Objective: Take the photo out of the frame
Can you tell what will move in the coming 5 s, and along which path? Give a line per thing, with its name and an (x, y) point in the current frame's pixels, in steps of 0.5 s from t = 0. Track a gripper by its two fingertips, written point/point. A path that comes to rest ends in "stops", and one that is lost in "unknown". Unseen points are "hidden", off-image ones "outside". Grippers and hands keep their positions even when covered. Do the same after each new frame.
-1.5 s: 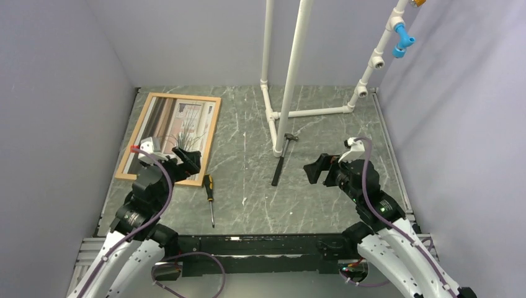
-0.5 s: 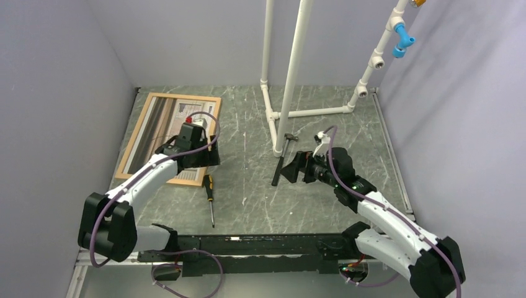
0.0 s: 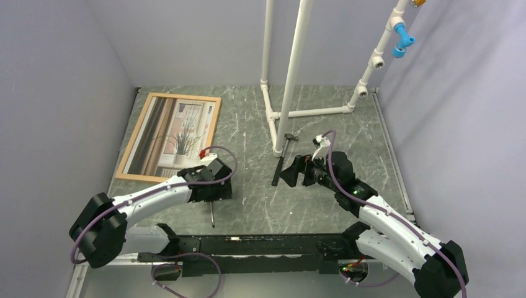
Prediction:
black and yellow screwdriver: (210, 198) (231, 192) (252, 186) (259, 185) stops
robot's left gripper: (204, 197)/(227, 194) (213, 195)/(229, 193) (247, 179)/(252, 179) (256, 179)/(271, 180) (223, 166)/(245, 167) (200, 151)/(218, 149) (202, 157)/(213, 156) (203, 159)/(210, 158) (203, 159)/(208, 158) (203, 158)/(208, 158) (202, 151)/(206, 151)
robot's right gripper: (280, 173)/(297, 169) (282, 175)/(300, 171) (283, 176)/(302, 172) (285, 179)/(305, 175) (284, 181)/(303, 177) (280, 183)/(298, 178) (277, 179)/(295, 174) (275, 182)/(292, 177) (267, 185)/(286, 180) (254, 171)/(273, 173) (233, 160)/(250, 167)

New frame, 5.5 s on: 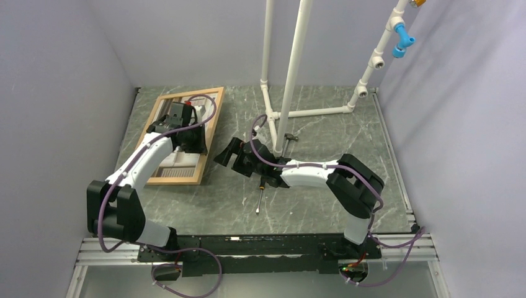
wooden picture frame: (178, 137) (181, 137) (181, 137) (181, 137) (182, 141) (189, 141) (193, 142) (193, 142) (188, 140) (190, 132) (198, 132)
robot's left gripper: (203, 152)/(207, 152) (203, 150)/(207, 150) (202, 149)/(206, 149) (201, 149)/(205, 149) (192, 146)/(207, 148) (185, 163)/(211, 170) (187, 172)/(206, 177) (190, 176)/(199, 178) (182, 171)/(191, 174) (183, 142)/(190, 143) (178, 143)/(184, 143)
robot's right gripper: (215, 158)/(232, 166) (209, 141)/(223, 151) (206, 137)/(218, 144) (203, 136)/(209, 140) (206, 141)/(209, 144) (209, 142)/(213, 145) (213, 143)/(217, 146) (210, 141)/(221, 151) (230, 129)/(248, 136) (249, 154)/(267, 154) (250, 160)/(269, 159)

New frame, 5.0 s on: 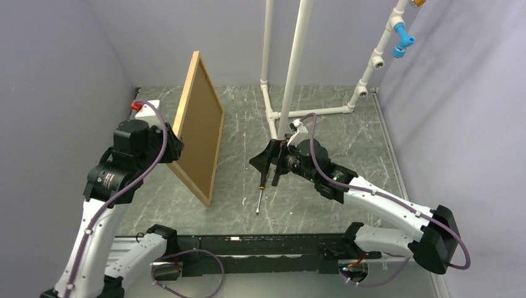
wooden picture frame: (198, 132) (192, 130) (192, 130) (193, 129) (193, 130) (192, 132) (191, 134) (191, 140) (190, 142) stops
robot's left gripper: (176, 143)/(183, 143) (161, 148)/(166, 146) (157, 155)/(161, 153) (156, 157)/(161, 154) (155, 159)/(160, 156) (153, 163)/(159, 159) (151, 166)/(158, 161) (137, 175)/(148, 169) (126, 156)/(143, 144) (159, 123)/(177, 117) (182, 104)/(199, 101)
robot's right gripper: (251, 160)/(269, 159) (251, 166)/(270, 165) (250, 172)/(269, 171) (249, 175)/(268, 173) (246, 178)/(265, 176) (214, 191)/(229, 170) (200, 181)/(205, 164) (201, 176)/(202, 172) (203, 180)/(203, 176) (201, 198)/(203, 178) (218, 164)/(236, 151)

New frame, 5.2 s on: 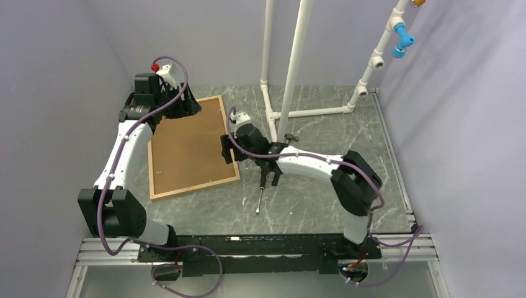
wooden picture frame: (191, 147) (191, 147) (191, 148) (193, 153) (195, 159) stops
black and yellow screwdriver: (262, 186) (262, 186) (262, 186) (262, 186) (262, 186) (262, 186) (261, 187) (255, 187) (247, 187) (244, 191) (244, 193)
robot's left gripper: (184, 110)/(200, 107) (187, 109)/(202, 107) (189, 108)/(203, 106) (189, 108)/(203, 106) (188, 109)/(203, 106) (190, 110)/(205, 107) (202, 111)/(216, 111) (215, 152)/(228, 154) (228, 186)/(236, 187) (250, 201)/(257, 204) (254, 204)/(254, 204)
robot's right gripper: (222, 154)/(239, 148) (232, 164)/(246, 161) (233, 168)/(239, 166) (237, 180)/(241, 180) (238, 174)/(262, 170) (256, 172)/(272, 173) (261, 173)/(268, 174) (250, 170)/(257, 169) (242, 178)/(248, 176) (237, 177)/(241, 175) (241, 177)/(247, 175)

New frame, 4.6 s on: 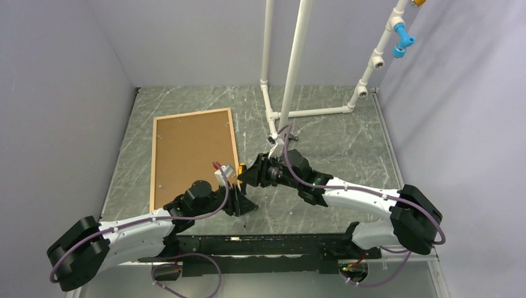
black and yellow screwdriver: (243, 190) (244, 193) (247, 198) (250, 198) (262, 187) (274, 175) (275, 165) (260, 171) (241, 182) (234, 183) (229, 188)
robot's left gripper: (252, 203)/(258, 206) (251, 204)/(252, 204) (253, 216)/(254, 216) (257, 216)/(257, 216) (258, 217)/(258, 217) (244, 180)/(259, 193) (176, 140)/(196, 134) (206, 171)/(217, 167) (218, 193)/(221, 192) (224, 196)/(224, 196) (223, 199)/(223, 199)
robot's right gripper: (238, 177)/(243, 176) (243, 181)/(257, 174) (254, 196)/(265, 187) (252, 200)/(261, 197) (255, 200)/(258, 199) (271, 176)/(278, 175) (273, 161)/(279, 160) (248, 182)/(255, 178) (243, 187)/(249, 183) (240, 186)/(246, 182) (238, 188)/(245, 183)

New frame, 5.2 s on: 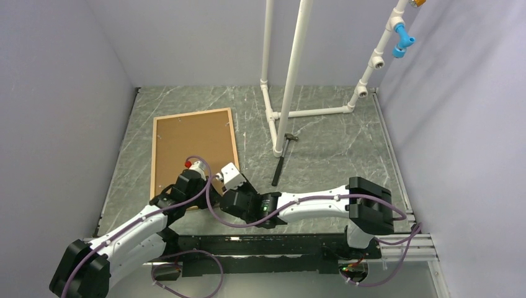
black and yellow screwdriver: (227, 190) hidden hidden hidden hidden hidden hidden hidden hidden hidden (286, 163)
robot's left gripper: (223, 198)/(223, 198) (222, 198)/(222, 198) (220, 199)/(220, 199) (219, 197)/(219, 197) (221, 199)/(221, 199) (221, 199)/(221, 199) (221, 199)/(221, 199) (220, 201)/(220, 201) (218, 197)/(220, 196) (213, 189)/(230, 190) (226, 194)/(237, 203)
robot's right gripper: (238, 189)/(244, 184) (237, 192)/(243, 186) (234, 186)/(240, 181) (235, 156)/(242, 153) (229, 151)/(236, 147) (229, 143)/(235, 140) (229, 139)/(235, 136) (231, 141)/(237, 138) (218, 116)/(225, 114) (262, 156)/(269, 153) (284, 168)/(291, 165)

